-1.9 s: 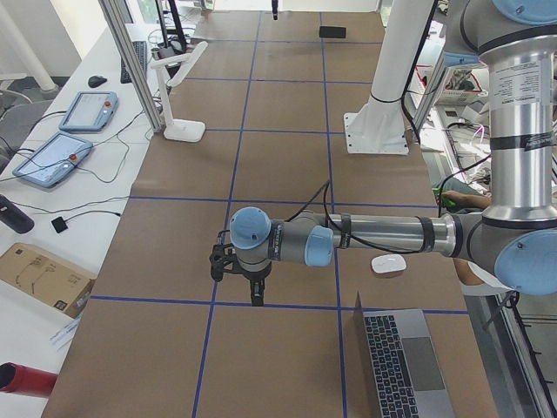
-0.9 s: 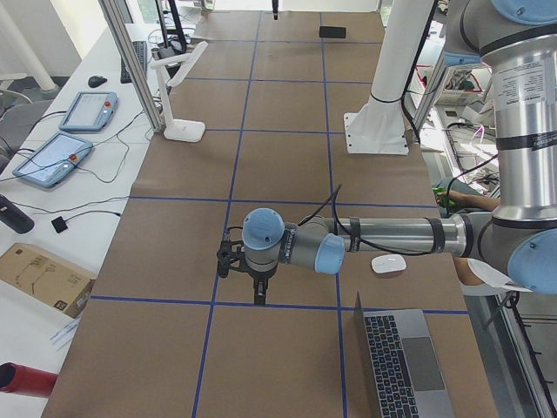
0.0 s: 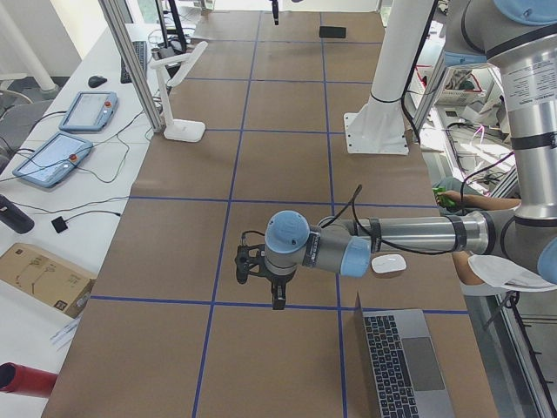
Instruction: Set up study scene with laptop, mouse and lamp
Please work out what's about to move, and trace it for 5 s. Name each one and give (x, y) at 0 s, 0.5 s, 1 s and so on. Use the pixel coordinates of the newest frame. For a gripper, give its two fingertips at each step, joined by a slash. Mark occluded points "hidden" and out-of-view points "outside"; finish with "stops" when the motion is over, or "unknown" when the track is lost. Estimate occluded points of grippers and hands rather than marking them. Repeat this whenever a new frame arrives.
grey laptop: (396, 370) (396, 370) (396, 370) (396, 370) (396, 370) (396, 370) (396, 370) (396, 370) (396, 370) (370, 364) (341, 358)
robot's left gripper: (275, 302)/(275, 270) (300, 340)/(290, 305) (335, 368)/(310, 336) (359, 368)/(324, 346) (379, 359)/(341, 348) (385, 356)/(347, 352) (386, 348)/(350, 348) (391, 352)/(358, 354) (387, 356)/(364, 358) (362, 352)/(361, 352) (329, 334)/(327, 334)

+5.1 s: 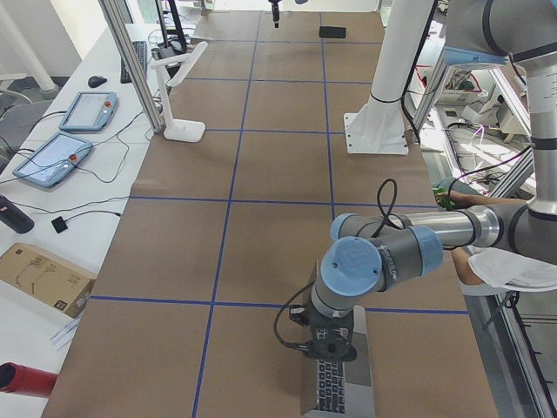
grey laptop: (335, 357) (262, 305) (263, 245) (269, 184) (272, 136) (265, 131) (258, 132) (251, 134) (244, 135) stops
robot's left gripper: (315, 327)/(313, 327) (242, 263)/(241, 263) (211, 181)/(209, 181) (234, 121)/(233, 120) (256, 92)/(255, 92) (250, 89)/(250, 89) (241, 93)/(240, 93) (232, 99)/(231, 99) (224, 103)/(223, 102) (220, 103)/(219, 103) (222, 104)/(214, 103)

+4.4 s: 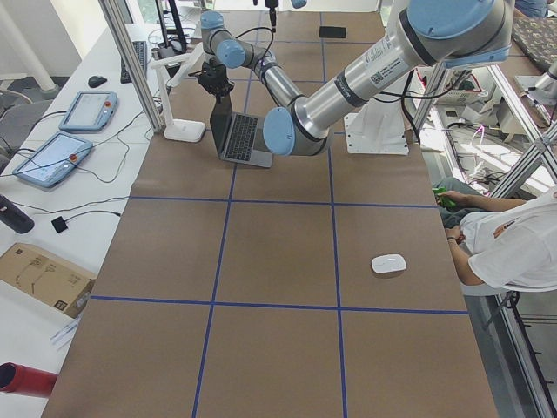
robot's left gripper: (220, 103)/(219, 103) (222, 104)/(216, 103) (219, 108)/(206, 106) (235, 123)/(222, 120) (258, 140)/(245, 133) (273, 173)/(260, 155) (271, 224)/(272, 199) (270, 257)/(276, 230) (275, 251)/(280, 223) (274, 238)/(278, 210) (273, 232)/(277, 204)
robot's right gripper: (274, 33)/(274, 26) (274, 33)/(274, 26) (273, 34)/(272, 27) (273, 34)/(272, 27) (273, 34)/(272, 27) (281, 34)/(278, 27) (287, 32)/(281, 26) (294, 30)/(286, 25) (313, 30)/(304, 29) (322, 26)/(314, 28) (321, 25)/(312, 29)

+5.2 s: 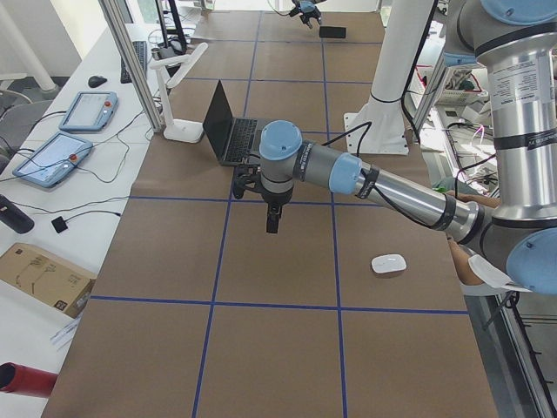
black mouse pad: (332, 32) (332, 32) (332, 32) (333, 32) (334, 32) (334, 32) (334, 33) (334, 33) (324, 35) (309, 36) (295, 39)
robot's right gripper: (322, 25)/(313, 29) (327, 25)/(318, 29) (328, 25)/(320, 30) (330, 26)/(322, 30) (331, 27)/(324, 32) (331, 29)/(325, 33) (329, 33)/(328, 34) (327, 34)/(327, 34) (323, 33)/(323, 33) (310, 31)/(310, 31) (289, 34)/(289, 34)

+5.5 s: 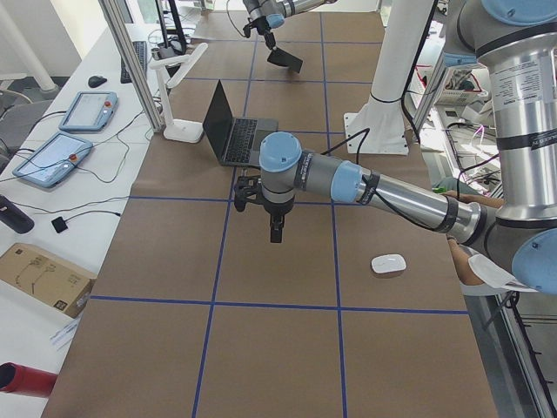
black mouse pad: (285, 59) (279, 78) (276, 86) (272, 93) (269, 101) stops
robot's left gripper: (276, 239)/(279, 211) (276, 239)/(278, 211) (275, 238)/(277, 210) (275, 237)/(277, 209) (275, 233)/(277, 205) (275, 229)/(277, 201) (276, 230)/(277, 202) (276, 231)/(277, 203) (276, 231)/(278, 203) (278, 234)/(279, 206) (294, 256)/(295, 227)
robot's right gripper: (277, 56)/(277, 56) (270, 74)/(270, 74) (262, 84)/(262, 84) (260, 91)/(260, 91) (254, 92)/(254, 96) (245, 92)/(247, 100) (242, 90)/(244, 99) (245, 72)/(250, 79) (257, 59)/(263, 60) (265, 40)/(266, 37) (264, 27)/(261, 24)

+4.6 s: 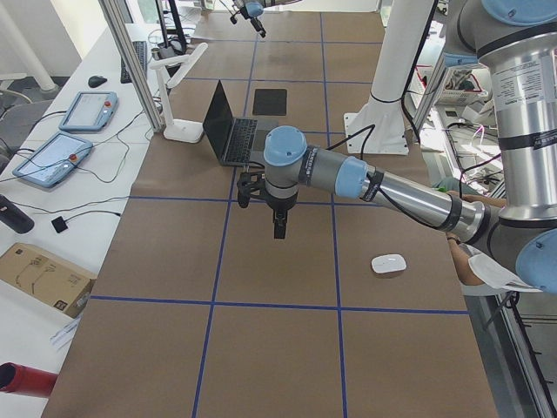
robot's left gripper: (279, 236)/(280, 208) (298, 259)/(298, 230) (318, 258)/(314, 232) (340, 261)/(333, 237) (363, 265)/(353, 242) (380, 264)/(370, 243) (387, 268)/(378, 246) (388, 270)/(379, 248) (392, 271)/(382, 249) (394, 271)/(385, 251) (394, 273)/(386, 254)
robot's right gripper: (265, 38)/(266, 35) (264, 25)/(261, 22) (261, 21)/(257, 17) (259, 17)/(255, 13) stops

